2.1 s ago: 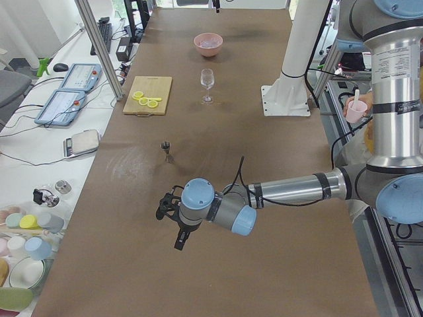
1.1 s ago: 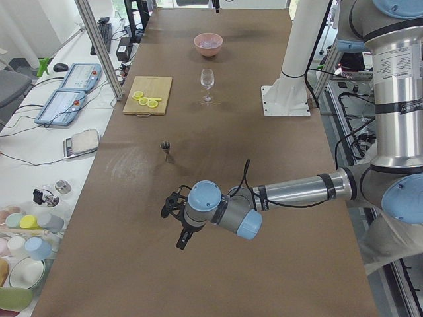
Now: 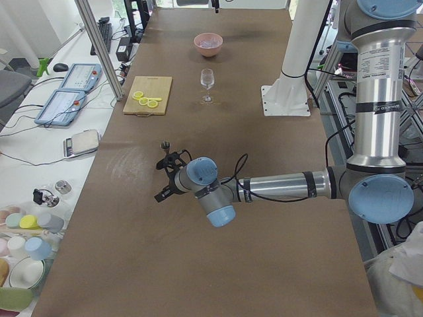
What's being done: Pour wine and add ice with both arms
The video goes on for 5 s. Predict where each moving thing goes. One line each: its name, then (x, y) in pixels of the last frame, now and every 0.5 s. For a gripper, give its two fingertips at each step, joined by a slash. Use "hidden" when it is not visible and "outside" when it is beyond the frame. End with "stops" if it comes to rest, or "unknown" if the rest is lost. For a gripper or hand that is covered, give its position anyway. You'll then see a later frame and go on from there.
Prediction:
robot's left gripper: (159, 196)/(177, 184) (155, 170)/(173, 163) (154, 159)/(171, 154) (166, 163)/(180, 153) (165, 158)/(178, 147) (164, 159)/(175, 148) (162, 156)/(173, 145) (163, 157)/(173, 146) (162, 157)/(173, 147) (161, 157)/(170, 147) (162, 154)/(166, 150)

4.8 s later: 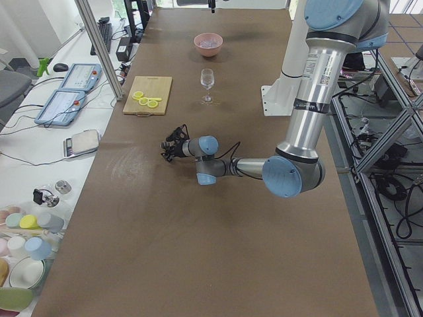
steel jigger: (166, 151) (167, 138) (168, 125) (172, 104) (175, 91) (177, 84) (179, 79) (183, 76) (187, 74) (190, 73) (191, 72)
robot's left gripper: (162, 156)/(168, 149) (163, 153)/(165, 150) (164, 131)/(167, 129) (170, 104)/(173, 102) (173, 96)/(176, 94) (175, 86)/(178, 85) (174, 82)/(178, 81) (182, 77)/(185, 78) (185, 75)/(189, 76) stops

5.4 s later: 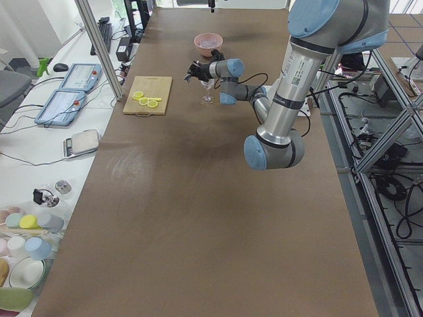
steel jigger: (192, 72) (192, 71) (192, 68) (193, 65) (194, 62) (189, 80) (185, 97) (172, 123) (156, 150) (157, 160) (158, 169)
robot's left gripper: (188, 73)/(190, 75) (188, 71)/(191, 74) (188, 69)/(190, 72) (188, 67)/(190, 70) (189, 63)/(191, 66) (188, 79)/(191, 80) (182, 99)/(185, 98) (167, 123)/(170, 120) (155, 157)/(157, 153) (158, 170)/(160, 167) (158, 175)/(160, 172)

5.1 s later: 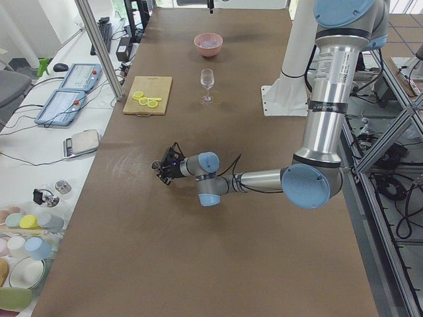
robot's left gripper: (158, 176)/(160, 172) (158, 178)/(160, 173) (158, 183)/(165, 168) (168, 189)/(176, 173) (166, 186)/(174, 168) (141, 175)/(148, 155) (129, 169)/(138, 150) (128, 169)/(136, 150) stops
robot's right gripper: (211, 15)/(209, 9) (211, 15)/(209, 10) (211, 16)/(209, 10) (211, 15)/(208, 10) (204, 16)/(203, 11) (199, 24)/(199, 19) (204, 36)/(204, 29) (208, 43)/(207, 37) (207, 46)/(206, 40) stops

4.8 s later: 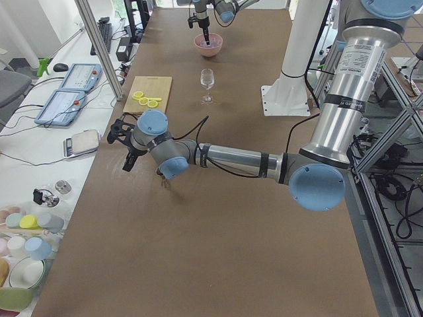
clear ice cube: (208, 45) (208, 45) (209, 44) (207, 45) (202, 47) (198, 50) (199, 58) (200, 66) (202, 73) (205, 79) (208, 85)
robot's right gripper: (207, 46)/(207, 43) (208, 46)/(207, 42) (208, 45)/(208, 43) (207, 43)/(207, 42) (199, 42)/(200, 40) (196, 52)/(197, 50) (194, 61)/(196, 59) (196, 68)/(198, 66) (200, 71)/(201, 70) (199, 71)/(203, 67) (197, 52)/(202, 47)

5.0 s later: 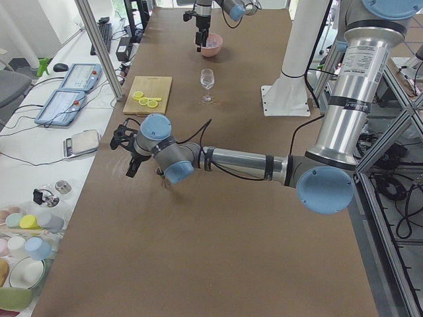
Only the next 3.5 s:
robot's left gripper: (129, 173)/(138, 153) (122, 190)/(130, 169) (123, 206)/(134, 185) (138, 215)/(147, 193) (150, 227)/(153, 204) (149, 222)/(153, 199) stops
robot's right gripper: (197, 53)/(202, 48) (187, 35)/(187, 28) (182, 17)/(179, 10) (185, 9)/(181, 3) (187, 10)/(184, 4) (188, 10)/(185, 4) stops

